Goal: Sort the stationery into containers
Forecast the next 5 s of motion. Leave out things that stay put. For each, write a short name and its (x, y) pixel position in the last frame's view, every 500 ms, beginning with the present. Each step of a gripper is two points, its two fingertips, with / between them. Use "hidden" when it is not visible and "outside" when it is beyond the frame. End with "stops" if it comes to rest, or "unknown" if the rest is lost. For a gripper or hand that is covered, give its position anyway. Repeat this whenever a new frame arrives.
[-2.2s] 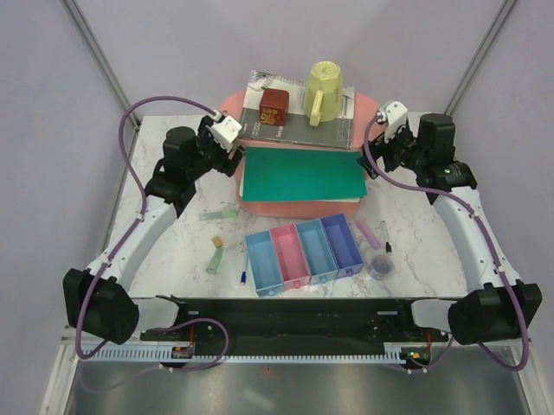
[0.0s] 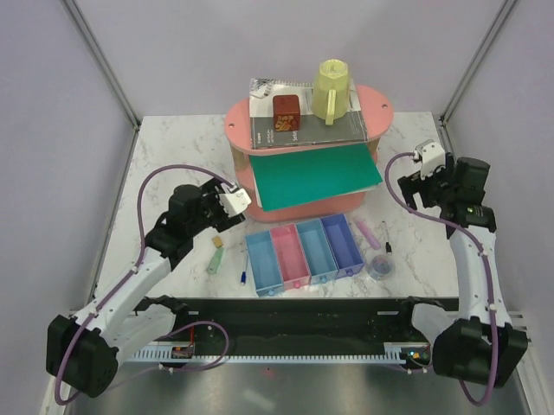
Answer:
pink tiered shelf: (307, 150) (307, 146) (306, 142) (305, 138) (304, 133) (303, 129) (303, 125) (302, 121) (301, 116) (300, 112) (299, 108)
yellow mug: (332, 90) (330, 85) (329, 80) (328, 76) (327, 71) (326, 66) (325, 61) (324, 56) (323, 51) (321, 47) (320, 42)
red-brown cube: (287, 112) (286, 107) (285, 102) (284, 96) (283, 91) (282, 86) (281, 80) (280, 75) (279, 69) (279, 64) (278, 59)
grey and white booklet: (306, 114) (305, 109) (304, 104) (303, 98) (302, 93) (301, 88) (300, 82) (299, 77) (298, 72) (297, 67) (296, 61)
green folder: (313, 175) (312, 169) (312, 164) (311, 158) (310, 153) (309, 147) (308, 142) (307, 137) (306, 131) (305, 126) (305, 120)
robot's left gripper: (221, 186)/(235, 208) (222, 194)/(235, 215) (228, 185)/(240, 204) (226, 170)/(240, 190) (214, 181)/(230, 199) (216, 193)/(233, 209) (225, 193)/(243, 204) (222, 181)/(241, 190) (226, 172)/(244, 181) (225, 155)/(243, 164) (229, 144)/(246, 154)
robot's right gripper: (403, 193)/(431, 177) (383, 194)/(403, 186) (375, 196)/(388, 193) (362, 189)/(374, 186) (361, 185)/(374, 182) (361, 184)/(375, 180) (361, 181)/(375, 177) (358, 180)/(372, 175) (353, 173)/(368, 169) (351, 163)/(366, 159) (352, 148)/(368, 144)

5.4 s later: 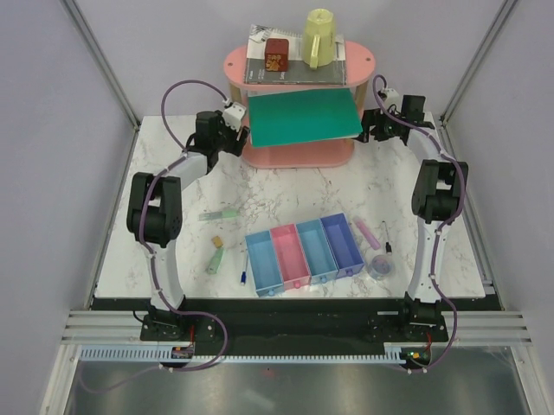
pink tiered shelf: (299, 105) (297, 103) (295, 101) (294, 99) (292, 97) (291, 95) (289, 94) (288, 92) (286, 90) (284, 88) (283, 86)
yellow mug: (319, 38) (318, 36) (316, 34) (314, 32) (312, 30) (310, 28) (308, 26) (306, 25) (304, 23) (302, 21) (300, 19)
red-brown cube: (277, 54) (275, 52) (273, 50) (272, 48) (270, 46) (268, 44) (266, 41) (265, 39) (263, 37) (261, 35) (260, 33)
grey and white booklet: (295, 57) (293, 55) (292, 53) (290, 51) (288, 49) (286, 47) (285, 45) (283, 44) (281, 42) (279, 40) (278, 38)
green folder: (304, 116) (302, 114) (300, 113) (299, 111) (297, 110) (295, 108) (294, 107) (292, 105) (290, 104) stops
robot's left gripper: (230, 132)/(247, 142) (232, 122)/(248, 134) (230, 110)/(247, 122) (232, 108)/(248, 120) (243, 146)/(258, 159) (233, 149)/(249, 164) (235, 146)/(251, 161) (239, 146)/(255, 161) (235, 148)/(252, 163) (225, 160)/(243, 175) (206, 187)/(225, 205)
robot's right gripper: (351, 137)/(369, 133) (352, 135)/(371, 129) (346, 133)/(366, 127) (347, 128)/(368, 123) (351, 144)/(373, 138) (344, 156)/(365, 145) (343, 139)/(365, 129) (341, 124)/(363, 116) (341, 122)/(364, 115) (357, 133)/(381, 128) (387, 153)/(412, 137)

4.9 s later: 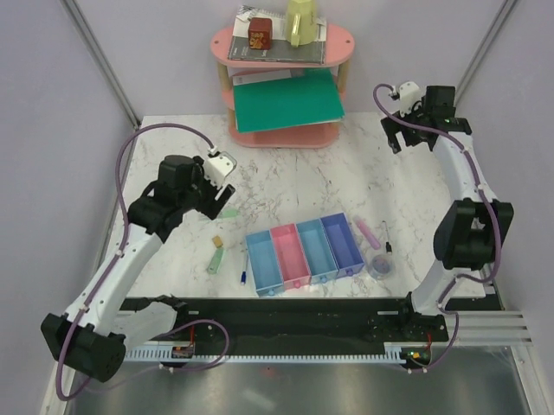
four-bin organizer: (304, 254) (304, 254) (304, 254) (304, 254) (304, 254) (305, 250) (306, 241) (305, 216) (299, 198) (298, 188) (298, 188)
robot's left gripper: (205, 183)/(225, 201) (219, 224)/(236, 238) (236, 225)/(251, 239) (240, 221)/(254, 235) (245, 226)/(258, 241) (252, 227)/(256, 232) (256, 217)/(259, 222) (257, 193)/(261, 200) (255, 164)/(262, 175) (255, 157)/(262, 168) (239, 153)/(247, 165)
robot's right gripper: (390, 144)/(415, 129) (372, 230)/(389, 210) (356, 236)/(371, 216) (341, 231)/(357, 214) (336, 229)/(352, 212) (338, 221)/(346, 213) (337, 214)/(343, 208) (335, 189)/(343, 182) (325, 173)/(335, 164) (323, 165)/(334, 155) (332, 155)/(346, 143)

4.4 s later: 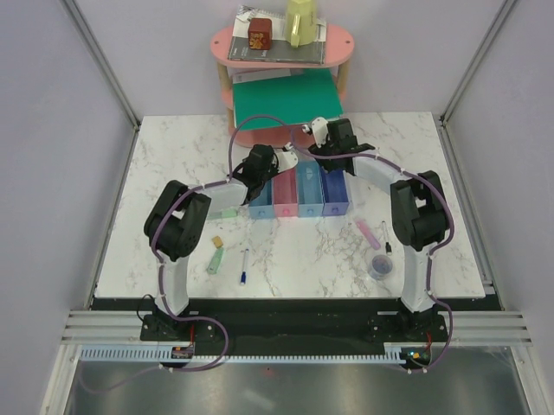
pink highlighter: (367, 233) (367, 233) (367, 233) (367, 233) (367, 233) (367, 233) (367, 233) (370, 232) (373, 227) (374, 211) (353, 189)
robot's left gripper: (255, 157)/(262, 168) (245, 153)/(252, 164) (221, 194)/(231, 212) (205, 188)/(213, 209) (215, 188)/(220, 209) (214, 204)/(221, 223) (216, 208)/(221, 225) (220, 210)/(220, 212) (217, 209)/(217, 209) (210, 195)/(210, 195) (213, 206)/(212, 223)
robot's right gripper: (323, 165)/(334, 156) (328, 155)/(340, 144) (348, 204)/(361, 187) (347, 223)/(359, 206) (351, 230)/(362, 214) (354, 229)/(366, 213) (357, 231)/(366, 220) (359, 226)/(362, 222) (363, 224)/(366, 221) (365, 208)/(369, 205) (345, 167)/(349, 165)

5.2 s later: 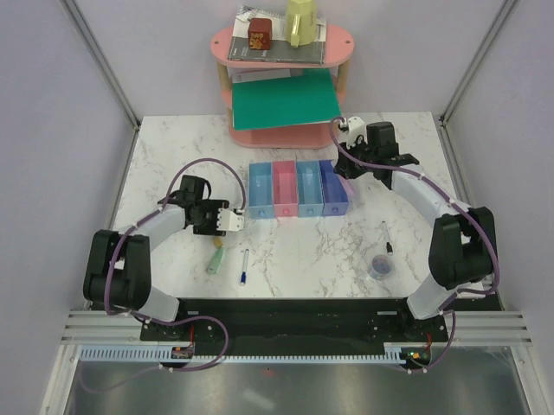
pink highlighter: (343, 181) (335, 178) (330, 180) (318, 164) (291, 178) (294, 180) (300, 182) (307, 184) (313, 186) stops
robot's left gripper: (214, 211)/(212, 228) (216, 201)/(214, 213) (216, 204)/(216, 204) (216, 204)/(216, 204) (211, 188)/(211, 188) (215, 196)/(215, 197) (218, 198)/(218, 198) (222, 193)/(221, 199) (221, 185)/(220, 190) (210, 196)/(209, 202) (199, 191)/(199, 196)
robot's right gripper: (336, 170)/(340, 168) (326, 164)/(330, 163) (324, 169)/(327, 167) (313, 154)/(316, 153) (284, 168)/(287, 168) (286, 167)/(288, 167) (298, 167)/(301, 166) (303, 177)/(316, 170) (313, 171)/(327, 158) (318, 173)/(332, 160) (321, 170)/(336, 156)

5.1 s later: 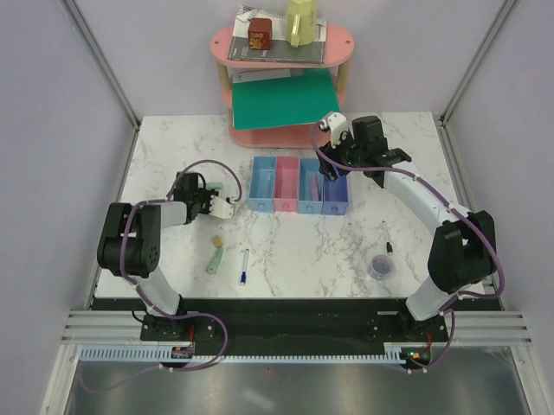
green highlighter: (205, 186) (205, 186) (205, 186) (205, 189) (201, 196) (195, 201) (194, 201) hidden (194, 199) (195, 195) (202, 181)
robot's left gripper: (198, 191)/(197, 196) (192, 170)/(192, 181) (202, 159)/(213, 168) (213, 179)/(223, 183) (214, 193)/(223, 198) (200, 208)/(209, 214) (186, 201)/(197, 207) (191, 212)/(203, 216) (192, 205)/(204, 208) (197, 206)/(198, 206) (197, 202)/(199, 203)
robot's right gripper: (321, 170)/(336, 156) (323, 169)/(338, 155) (325, 166)/(340, 152) (326, 166)/(342, 152) (326, 166)/(343, 152) (328, 166)/(345, 152) (345, 201)/(364, 180) (365, 234)/(381, 208) (371, 251)/(384, 223) (377, 268)/(388, 241) (376, 269)/(387, 243)

